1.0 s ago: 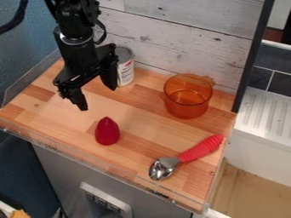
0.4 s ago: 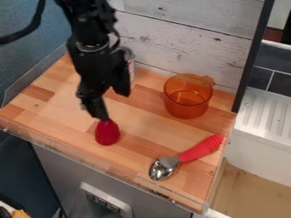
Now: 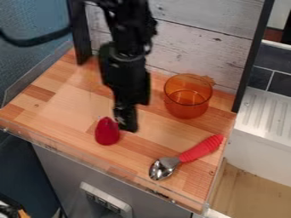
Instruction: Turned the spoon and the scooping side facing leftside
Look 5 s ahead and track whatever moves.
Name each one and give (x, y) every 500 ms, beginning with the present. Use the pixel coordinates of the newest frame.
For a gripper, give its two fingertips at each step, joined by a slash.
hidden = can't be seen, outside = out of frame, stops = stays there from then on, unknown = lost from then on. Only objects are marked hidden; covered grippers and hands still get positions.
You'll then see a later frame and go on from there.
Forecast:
red-handled spoon: (186, 157) (186, 157) (186, 157) (186, 157) (185, 156) (185, 149) (183, 152) (181, 143) (177, 137) (154, 135) (139, 129)
red toy strawberry: (107, 132) (107, 132) (107, 132) (107, 132) (107, 132) (107, 132) (107, 132) (107, 132) (107, 132) (105, 130) (100, 125)
black robot gripper: (133, 132)/(145, 105) (154, 141)/(160, 115) (175, 151)/(174, 125) (195, 161)/(188, 135) (197, 162)/(192, 144) (196, 156)/(193, 144) (192, 160)/(191, 148) (192, 153)/(191, 141) (184, 148)/(184, 137) (163, 146)/(162, 135) (149, 139)/(148, 128)

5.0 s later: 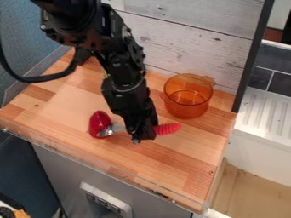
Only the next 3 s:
red-handled spoon: (139, 129) (127, 114) (120, 102) (115, 96) (112, 98) (113, 113) (115, 119)
red toy strawberry: (100, 125) (95, 108) (95, 95) (96, 91) stops
black robot gripper: (149, 139)/(148, 128) (136, 123)/(134, 112) (129, 109)/(127, 99) (125, 103)/(123, 93) (123, 106)/(121, 96) (122, 123)/(122, 113) (123, 131)/(123, 121)

